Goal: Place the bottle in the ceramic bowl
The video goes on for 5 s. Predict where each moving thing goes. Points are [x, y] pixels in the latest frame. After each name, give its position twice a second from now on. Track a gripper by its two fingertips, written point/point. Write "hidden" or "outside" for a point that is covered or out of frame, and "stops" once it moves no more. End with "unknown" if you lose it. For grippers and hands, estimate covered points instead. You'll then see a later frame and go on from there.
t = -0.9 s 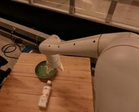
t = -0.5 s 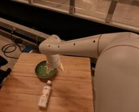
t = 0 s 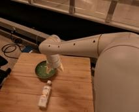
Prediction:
robot's right gripper: [48, 74]/[62, 72] [48, 74]/[62, 72] [48, 74]/[62, 72] [48, 77]/[61, 74] [42, 93]/[57, 89] [42, 95]/[57, 91] [41, 94]/[56, 90] [35, 93]/[50, 88] [35, 92]/[49, 87] [36, 91]/[50, 87] [42, 91]/[55, 88]

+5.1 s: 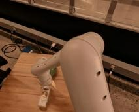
white plastic bottle: [45, 95] [45, 95] [45, 95] [46, 93] [50, 85] [48, 75] [40, 69] [41, 66] [43, 64] [44, 63] [44, 64]
robot's right gripper: [42, 92]/[55, 89] [42, 95]/[52, 93] [46, 94]/[48, 94] [48, 92]/[49, 92] [51, 83]/[52, 83] [48, 74]/[49, 74] [38, 67]/[39, 67] [38, 67]/[39, 67] [41, 63]/[42, 63] [44, 62]/[44, 62] [41, 64]/[46, 63]

